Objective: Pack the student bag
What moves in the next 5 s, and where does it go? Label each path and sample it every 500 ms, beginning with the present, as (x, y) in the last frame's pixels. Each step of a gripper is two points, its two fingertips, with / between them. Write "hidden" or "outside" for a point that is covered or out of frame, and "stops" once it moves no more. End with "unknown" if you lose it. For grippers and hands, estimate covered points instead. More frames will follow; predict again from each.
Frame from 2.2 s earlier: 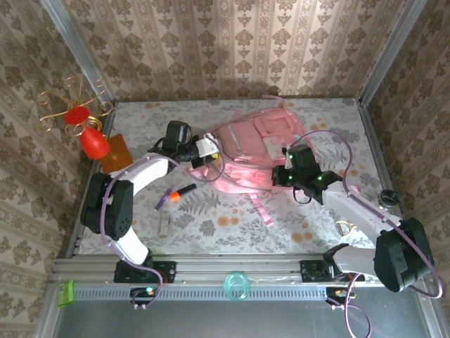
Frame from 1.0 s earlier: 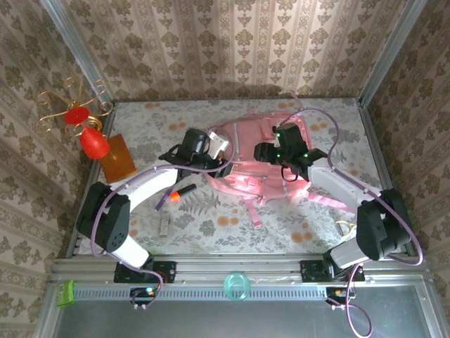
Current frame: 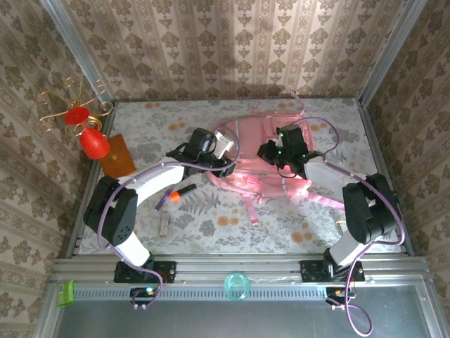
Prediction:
pink backpack: (262, 154) (263, 154) (264, 154) (264, 154) (265, 154) (267, 154) (269, 151) (268, 148) (265, 146) (262, 145) (261, 145)
robot's left gripper: (226, 160)/(234, 165) (231, 161)/(237, 165) (235, 162)/(238, 164) (237, 161)/(241, 163) (242, 163)/(242, 163) (239, 162)/(240, 162) (226, 159)/(226, 159) (234, 166)/(234, 167) (236, 169)/(236, 170) stops
robot's right gripper: (258, 153)/(259, 153) (258, 152)/(258, 152) (259, 151)/(260, 151) (260, 151)/(260, 151) (261, 151)/(261, 151) (265, 152)/(266, 152) (270, 151)/(271, 151) (270, 147)/(275, 147) (267, 155)/(279, 159) (267, 154)/(267, 154) (266, 153)/(266, 153)

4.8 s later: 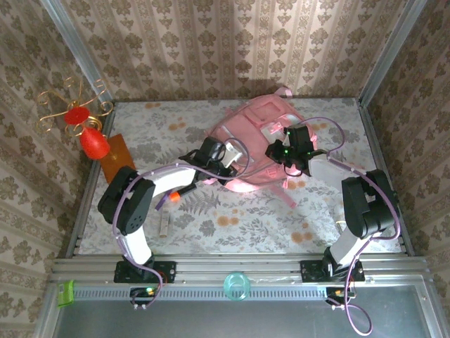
pink backpack: (260, 144) (261, 146) (262, 147) (263, 150) (264, 153) stops
robot's left gripper: (234, 170)/(236, 172) (235, 171)/(235, 171) (241, 174)/(241, 174) (234, 172)/(234, 172) (218, 164)/(218, 164) (228, 176)/(228, 176) (224, 176)/(224, 176) (218, 166)/(218, 166) (212, 156)/(217, 162) (182, 161)/(194, 164) (177, 166)/(190, 168)
robot's right gripper: (266, 153)/(266, 153) (263, 152)/(269, 155) (253, 160)/(263, 166) (267, 165)/(267, 165) (279, 165)/(279, 165) (277, 168)/(287, 172) (281, 170)/(282, 170) (283, 171)/(283, 171) (282, 168)/(288, 169) (256, 179)/(274, 165) (256, 180)/(263, 171)

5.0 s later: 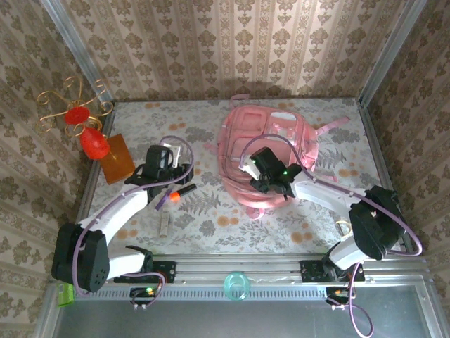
pink backpack: (265, 156) (266, 152) (266, 152) (266, 152) (266, 152) (264, 153) (262, 155) (262, 155) (262, 155) (257, 162) (254, 167)
orange and black highlighter: (183, 192) (183, 192) (183, 192) (183, 192) (183, 192) (183, 192) (183, 193) (185, 195) (190, 196) (216, 175) (238, 157)
robot's left gripper: (177, 166)/(190, 168) (177, 169)/(190, 170) (177, 169)/(190, 170) (178, 169)/(191, 170) (178, 169)/(191, 170) (170, 177)/(186, 178) (183, 183)/(201, 187) (184, 190)/(199, 193) (189, 191)/(193, 192) (218, 159)/(222, 157) (235, 151)/(240, 145)
robot's right gripper: (256, 180)/(262, 171) (256, 164)/(261, 158) (252, 171)/(262, 157) (254, 169)/(260, 162) (255, 159)/(260, 153) (252, 154)/(253, 153) (250, 153)/(251, 153) (251, 153)/(251, 153) (251, 153)/(251, 152) (245, 145)/(245, 145) (241, 144)/(242, 143)

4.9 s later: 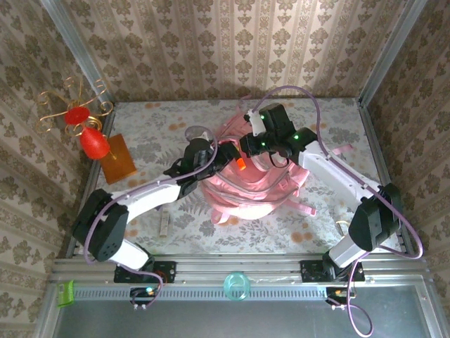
orange and black highlighter: (237, 157) (240, 156) (242, 154) (245, 153) stops
purple marker: (163, 199) (163, 199) (163, 199) (164, 199) (164, 186) (210, 171) (234, 161) (246, 154) stops
robot's left gripper: (234, 150)/(237, 147) (217, 154)/(228, 148) (158, 191)/(177, 186) (162, 192)/(171, 191) (160, 181)/(163, 180) (205, 152)/(206, 152) (232, 147)/(235, 145) (208, 155)/(220, 150) (160, 208)/(184, 205) (162, 222)/(182, 219) (181, 202)/(190, 199)

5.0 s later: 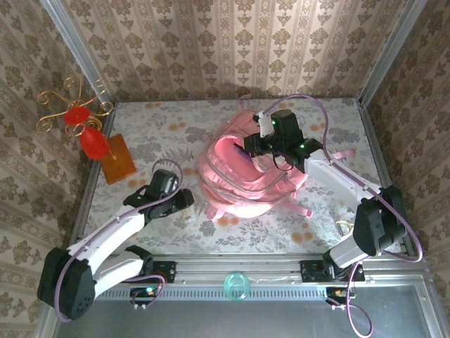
pink backpack: (252, 166) (251, 166) (251, 167) (254, 169) (260, 174) (255, 172) (248, 168) (245, 165) stops
robot's left gripper: (182, 201)/(190, 198) (230, 154)/(236, 149) (220, 154)/(233, 147) (189, 154)/(205, 151) (203, 159)/(213, 167) (210, 153)/(222, 158) (212, 180)/(223, 181) (210, 182)/(222, 185) (199, 183)/(212, 179) (212, 181)/(218, 178) (216, 177)/(217, 177)
robot's right gripper: (244, 142)/(245, 142) (242, 144)/(243, 144) (244, 144)/(245, 143) (255, 181)/(259, 180) (247, 174)/(255, 171) (275, 163)/(288, 165) (256, 145)/(267, 144) (238, 129)/(250, 124) (242, 169)/(254, 163) (231, 202)/(238, 199) (233, 194)/(242, 194)

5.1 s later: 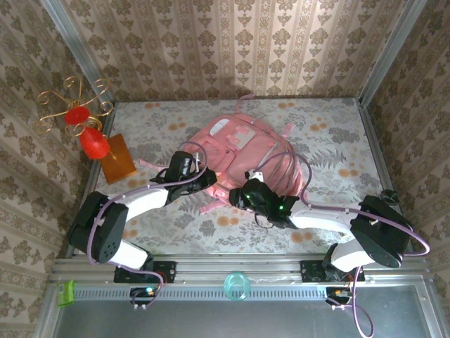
pink backpack: (245, 163) (244, 163) (243, 163) (241, 162) (233, 164) (231, 164) stops
robot's left gripper: (216, 177)/(217, 177) (219, 178)/(219, 177) (218, 179)/(219, 178) (215, 178)/(216, 178) (203, 176)/(204, 176) (189, 175)/(198, 172) (216, 174)/(225, 185) (246, 180)/(248, 192) (248, 186)/(248, 187) (244, 183)/(244, 184) (242, 183)/(243, 184)
robot's right gripper: (233, 193)/(243, 193) (240, 183)/(248, 186) (245, 185)/(247, 186) (247, 186)/(247, 186) (261, 191)/(262, 191) (258, 192)/(258, 192) (255, 190)/(255, 190) (254, 190)/(255, 190) (256, 191)/(256, 191) (250, 189)/(252, 188) (252, 189)/(252, 189)

